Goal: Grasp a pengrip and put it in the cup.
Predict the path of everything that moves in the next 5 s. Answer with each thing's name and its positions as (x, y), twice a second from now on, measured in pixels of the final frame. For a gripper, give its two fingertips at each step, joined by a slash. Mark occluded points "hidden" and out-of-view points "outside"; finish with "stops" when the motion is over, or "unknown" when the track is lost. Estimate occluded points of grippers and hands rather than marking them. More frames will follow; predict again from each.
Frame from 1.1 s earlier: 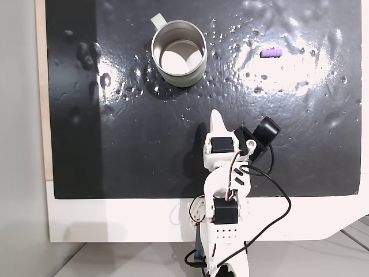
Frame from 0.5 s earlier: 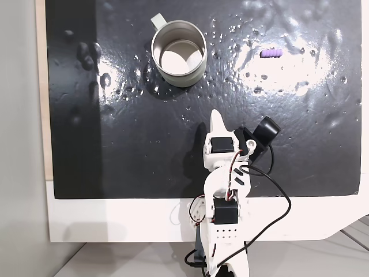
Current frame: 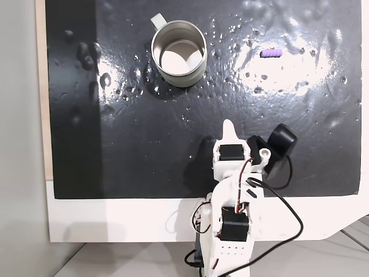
purple pen grip: (271, 53) (271, 53) (271, 53) (271, 53) (271, 53) hidden hidden (281, 66) hidden hidden hidden
gripper: (230, 122)/(230, 122) (262, 109)/(263, 101) (282, 83)/(288, 49) (281, 68)/(288, 35) (271, 69)/(275, 40) (267, 77)/(270, 51) (270, 73)/(271, 71) (277, 69)/(277, 68) (297, 60)/(297, 58) (223, 50)/(223, 49) (181, 49)/(180, 47)

